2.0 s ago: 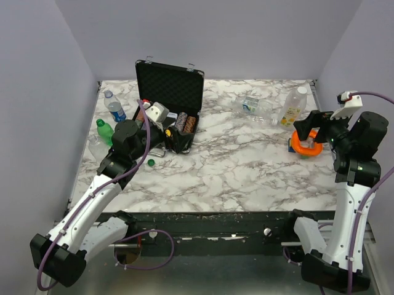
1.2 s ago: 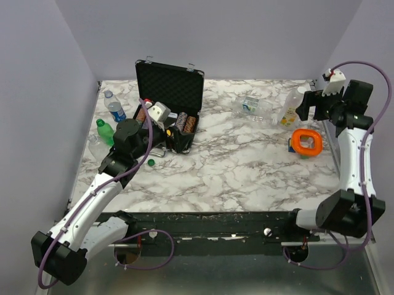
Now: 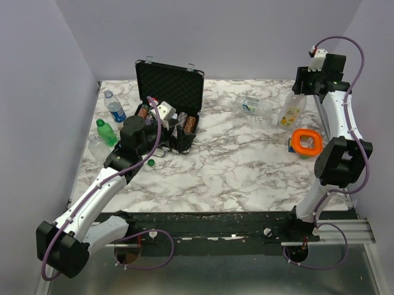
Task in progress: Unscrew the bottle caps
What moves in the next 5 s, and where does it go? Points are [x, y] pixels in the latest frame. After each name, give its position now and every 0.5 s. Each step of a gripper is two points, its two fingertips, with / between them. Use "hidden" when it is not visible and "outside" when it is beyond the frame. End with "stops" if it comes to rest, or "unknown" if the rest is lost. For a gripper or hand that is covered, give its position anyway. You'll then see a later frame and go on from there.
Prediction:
clear bottle with yellow label: [292, 109] [292, 109] [300, 111] [293, 124] [263, 153] [250, 166] [250, 170] [247, 171] [246, 171] [241, 171] [232, 167]
white bottle cap: [302, 90] hidden hidden hidden [270, 146] [267, 149] [263, 155] [260, 157] [260, 158] [256, 156] [250, 151]
robot's left gripper: [179, 121]/[195, 134] [179, 121]/[195, 134] [181, 121]/[196, 135] [189, 126]/[202, 142] [220, 146]/[225, 170] [234, 155]/[237, 178] [240, 162]/[239, 184] [237, 154]/[240, 175] [240, 159]/[240, 181] [240, 166]/[240, 181] [225, 158]/[229, 174]
robot's right gripper: [293, 88]/[306, 88] [296, 92]/[304, 91] [303, 94]/[313, 93] [300, 108]/[311, 105] [269, 142]/[274, 137] [259, 156]/[261, 147] [256, 162]/[255, 151] [254, 164]/[253, 153] [252, 164]/[251, 153] [252, 165]/[250, 154] [254, 166]/[257, 146]

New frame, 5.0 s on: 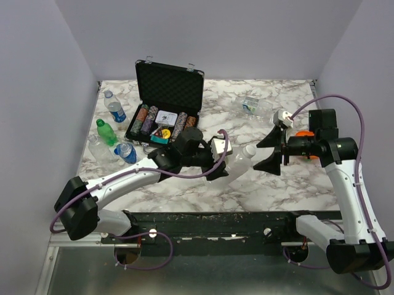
clear bottle with yellow label: [232, 167] [218, 162] [209, 163] [209, 163] [209, 163] [217, 171] [223, 177] [219, 175] [212, 167] [216, 163] [217, 162]
white bottle cap: [250, 151] [244, 152] [240, 158] [240, 158] [240, 158] [248, 162] [254, 165] [251, 165] [244, 160] [247, 154] [247, 152]
robot's left gripper: [224, 158]/[228, 174] [213, 153]/[218, 170] [210, 158]/[214, 174] [211, 157]/[215, 174] [210, 157]/[215, 174] [215, 163]/[218, 179] [224, 170]/[222, 185] [216, 169]/[216, 185] [210, 161]/[215, 178] [215, 157]/[222, 173] [216, 156]/[223, 173]
robot's right gripper: [254, 166]/[257, 146] [254, 154]/[263, 140] [252, 152]/[261, 140] [239, 157]/[246, 145] [237, 160]/[241, 153] [243, 166]/[244, 159] [252, 173]/[249, 164] [247, 169]/[247, 146] [249, 150]/[258, 141] [242, 153]/[251, 152] [244, 153]/[247, 152]

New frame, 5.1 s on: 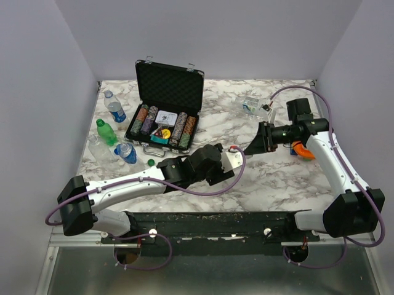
clear bottle with yellow label: [217, 162] [219, 175] [219, 178] [214, 174] [211, 169] [213, 161] [214, 155] [217, 156] [218, 158] [217, 163] [218, 164]
white bottle cap: [247, 152] [245, 159] [246, 164] [241, 161] [238, 157] [242, 150] [242, 145] [245, 148] [246, 149] [245, 152] [247, 154]
robot's left gripper: [216, 157]/[223, 173] [217, 165]/[219, 180] [218, 168]/[217, 183] [210, 167]/[214, 185] [207, 161]/[215, 177] [207, 158]/[217, 172] [210, 151]/[219, 165] [214, 151]/[222, 165] [215, 151]/[223, 165] [217, 155]/[224, 171] [217, 159]/[224, 175]
robot's right gripper: [244, 153]/[247, 152] [243, 164]/[242, 156] [245, 173]/[242, 158] [243, 160]/[248, 142] [244, 160]/[251, 147] [244, 153]/[250, 144] [240, 142]/[248, 145] [240, 144]/[247, 146] [242, 146]/[246, 147] [241, 150]/[245, 148] [240, 149]/[245, 147]

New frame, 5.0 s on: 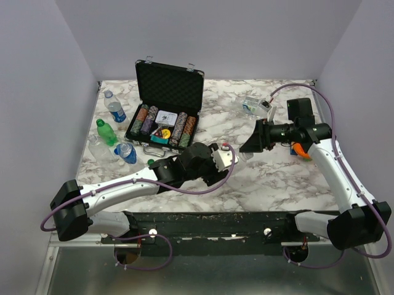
clear bottle with yellow label: [218, 164] [218, 165] [218, 166] [220, 175] [219, 166] [215, 160] [216, 161] [217, 165] [217, 168] [209, 166] [203, 165]
white bottle cap: [247, 154] [247, 155] [245, 157] [247, 160] [243, 153] [241, 147] [241, 148] [246, 147] [252, 136] hidden hidden
robot's left gripper: [217, 159]/[224, 174] [217, 160]/[223, 176] [215, 161]/[222, 177] [218, 166]/[222, 182] [214, 159]/[219, 175] [212, 153]/[219, 169] [212, 153]/[219, 169] [214, 158]/[220, 174] [210, 161]/[215, 178] [200, 157]/[205, 175] [196, 158]/[201, 176]
robot's right gripper: [240, 149]/[245, 147] [239, 151]/[247, 145] [243, 155]/[245, 151] [246, 166]/[246, 153] [245, 150]/[251, 134] [238, 147]/[248, 146] [239, 148]/[243, 147] [243, 154]/[244, 147] [250, 142]/[252, 134] [282, 121]/[290, 120] [287, 112]/[295, 112]

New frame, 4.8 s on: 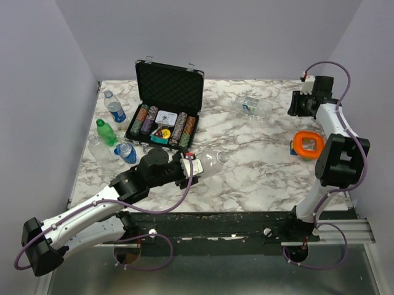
clear bottle with yellow label: [203, 165] [203, 166] [203, 166] [203, 166] [203, 166] [204, 166] [214, 161] [224, 159] [230, 161] [233, 161] [235, 161]
robot's left gripper: [196, 159]/[201, 176] [196, 159]/[201, 176] [196, 159]/[202, 176] [196, 159]/[202, 176] [197, 159]/[202, 176] [197, 159]/[202, 176] [205, 155]/[210, 173] [227, 146]/[230, 165] [224, 151]/[226, 170] [224, 153]/[227, 171] [227, 153]/[230, 169]
robot's right gripper: [288, 113]/[297, 113] [286, 112]/[294, 112] [284, 116]/[292, 116] [284, 117]/[292, 117] [282, 119]/[293, 119] [279, 113]/[295, 108] [270, 129]/[284, 115] [258, 155]/[260, 132] [245, 167]/[241, 146] [242, 166]/[240, 145] [240, 165]/[237, 144]

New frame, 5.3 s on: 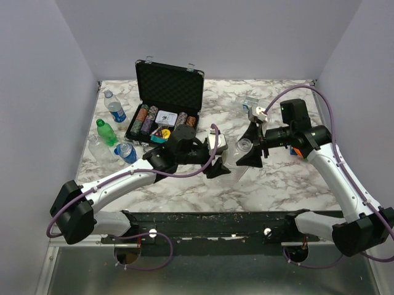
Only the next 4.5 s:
clear bottle with yellow label: [236, 161] [248, 145] [259, 130] [274, 113] [303, 90] [303, 100] [302, 101] stops
robot's left gripper: [226, 154]/[230, 170] [224, 153]/[229, 169] [209, 132]/[222, 152] [200, 126]/[216, 145] [196, 124]/[213, 143] stops
robot's right gripper: [236, 163]/[236, 145] [235, 159]/[234, 147] [253, 139]/[257, 129] [278, 102]/[289, 97] [303, 78]/[316, 77] [303, 87]/[315, 87] [302, 90]/[313, 89] [299, 91]/[315, 90] [299, 89]/[319, 89] [307, 88]/[329, 89]

